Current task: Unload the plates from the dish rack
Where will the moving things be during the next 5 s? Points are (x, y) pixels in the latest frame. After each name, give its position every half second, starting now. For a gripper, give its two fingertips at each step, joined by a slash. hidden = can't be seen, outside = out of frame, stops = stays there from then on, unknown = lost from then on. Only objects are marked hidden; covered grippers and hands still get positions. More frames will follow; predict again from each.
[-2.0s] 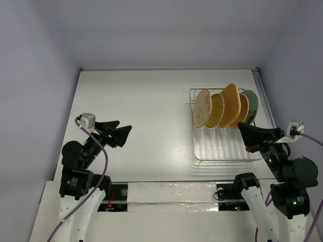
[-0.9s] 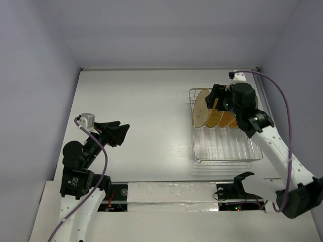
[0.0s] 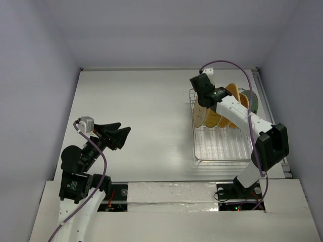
beige plate with bird pattern: (202, 108) (206, 96) (170, 85) (125, 108) (123, 112) stops
round yellow woven plate with green rim: (214, 110) (214, 110) (214, 110) (214, 110) (214, 110) (214, 110) (214, 110) (214, 110) (214, 107) (219, 89) (164, 116)
right gripper: (203, 104)/(206, 104) (204, 94)/(207, 94) (179, 81)/(180, 83) (135, 102)/(136, 103) (128, 106)/(136, 110) (138, 101)/(147, 103) (186, 103)/(189, 105) (210, 114)/(215, 116) (218, 113)/(220, 115) (223, 101)/(225, 102) (174, 114)/(176, 116)

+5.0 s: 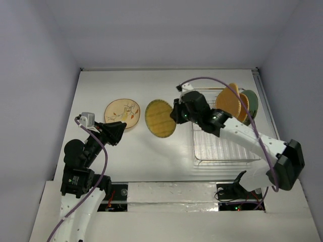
round yellow woven plate with green rim: (160, 118) (156, 143) (158, 143) (160, 143) (160, 143) (160, 143) (160, 143) (160, 143) (160, 143) (160, 143) hidden
square orange woven plate: (229, 105) (229, 105) (229, 105) (229, 105) (229, 105) (229, 105) (232, 100) (219, 97) (167, 121) (156, 137) (158, 139)
right gripper: (171, 115)/(173, 117) (166, 137)/(167, 139) (170, 131)/(173, 134) (176, 124)/(179, 129) (224, 105)/(231, 110) (229, 109)/(233, 111) (231, 106)/(234, 107) (222, 101)/(225, 103) (179, 115)/(181, 117) (168, 129)/(171, 130) (168, 131)/(175, 134)

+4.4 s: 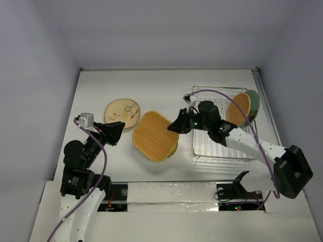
square orange woven plate: (155, 136) (158, 138) (160, 141) (162, 142) stops
round orange woven plate: (239, 109) (239, 109) (240, 109) (242, 109) (242, 109) (242, 109) (242, 109) (242, 109) (245, 103) (240, 89) (177, 118)
right gripper: (168, 128)/(170, 130) (168, 131)/(174, 133) (169, 133)/(178, 136) (170, 134)/(180, 137) (173, 125)/(178, 128) (206, 114)/(211, 118) (236, 108)/(243, 112) (239, 110)/(244, 112) (243, 107)/(246, 108) (243, 101)/(245, 103) (187, 121)/(189, 122)

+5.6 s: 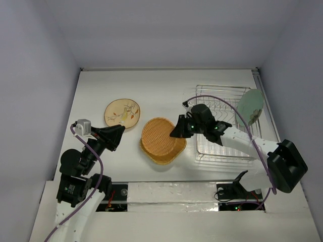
green plate with flower pattern: (249, 108) (249, 108) (249, 108) (249, 108) (249, 108) (249, 108) (251, 105) (252, 96) (235, 83) (154, 96) (127, 108)
right gripper: (170, 135)/(171, 136) (168, 140)/(178, 140) (177, 133)/(183, 136) (204, 120)/(208, 125) (236, 109)/(243, 113) (248, 107)/(254, 109) (249, 104)/(252, 105) (248, 96)/(251, 98) (234, 86)/(237, 88) (165, 96)/(167, 98) (137, 108)/(139, 110)

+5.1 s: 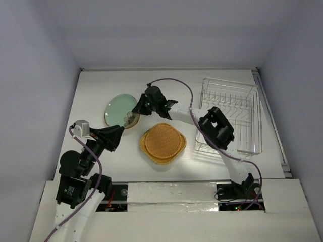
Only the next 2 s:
left gripper: (120, 125)/(124, 128) (119, 125)/(124, 127) (119, 125)/(125, 127) (114, 124)/(127, 127) (113, 124)/(127, 126)
right gripper: (132, 111)/(134, 112) (124, 113)/(137, 116) (137, 112)/(147, 113) (195, 106)/(200, 106) (231, 116)/(241, 118)

